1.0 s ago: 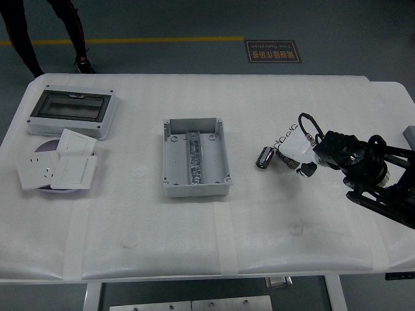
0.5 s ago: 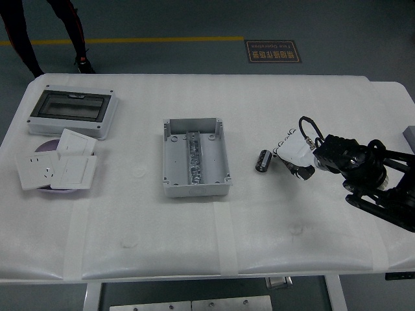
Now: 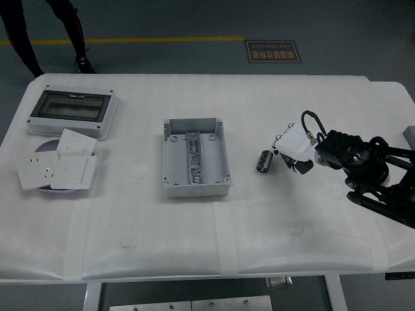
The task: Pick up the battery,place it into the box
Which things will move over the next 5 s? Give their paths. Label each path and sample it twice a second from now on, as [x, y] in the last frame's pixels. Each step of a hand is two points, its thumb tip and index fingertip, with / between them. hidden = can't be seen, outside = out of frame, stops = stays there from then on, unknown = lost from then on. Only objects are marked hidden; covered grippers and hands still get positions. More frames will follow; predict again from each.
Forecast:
black cylindrical battery: [287, 159] [247, 127] [191, 123] [181, 165] stops
right robot hand: [292, 168]/[275, 152] [249, 138]/[237, 121] [190, 137]/[180, 116] [197, 165]/[186, 118] [243, 164]/[242, 121] [260, 170]/[267, 131] [260, 180]/[263, 138] [261, 178]/[265, 147] [260, 170]/[267, 150] [263, 167]/[265, 150] [261, 168]/[263, 151]

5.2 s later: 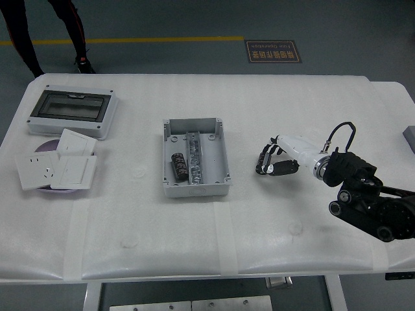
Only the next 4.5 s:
black cylindrical battery: [264, 163] [265, 163] [266, 163] [267, 163] [257, 141] [225, 128] [196, 154] [195, 175] stops
right robot hand: [261, 168]/[263, 152] [253, 172]/[262, 149] [253, 174]/[262, 151] [258, 175]/[264, 152] [250, 153]/[252, 130] [218, 141]/[220, 115] [192, 153]/[196, 115] [222, 126]/[237, 76] [298, 65]/[322, 28] [374, 19]/[402, 0]

